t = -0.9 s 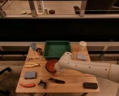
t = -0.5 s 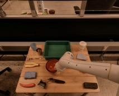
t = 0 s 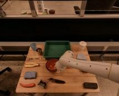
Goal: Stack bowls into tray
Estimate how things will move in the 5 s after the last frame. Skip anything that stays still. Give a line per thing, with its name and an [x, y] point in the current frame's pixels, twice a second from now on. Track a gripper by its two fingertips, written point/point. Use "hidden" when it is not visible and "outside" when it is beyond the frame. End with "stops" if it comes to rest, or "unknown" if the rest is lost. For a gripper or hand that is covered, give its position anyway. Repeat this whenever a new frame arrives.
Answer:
red bowl: [53, 65] [53, 61] [53, 57] [54, 53] [54, 51] [55, 49] [56, 48] [57, 48] stops
robot's right gripper: [56, 70]/[55, 69] [57, 67]/[56, 66] [57, 62]/[57, 62] [57, 58]/[57, 58] [58, 54]/[57, 53] [58, 52]/[58, 51] [58, 52]/[57, 51] [59, 52]/[59, 51] [60, 53]/[60, 52] [60, 53]/[60, 52] [60, 53]/[58, 50]

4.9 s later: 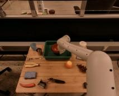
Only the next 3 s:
robot's right gripper: [60, 53]/[58, 51] [61, 55]/[56, 48] [62, 56]/[56, 48] [62, 56]/[57, 47] [63, 53]/[57, 44] [65, 48]/[60, 38] [73, 48]/[69, 37]

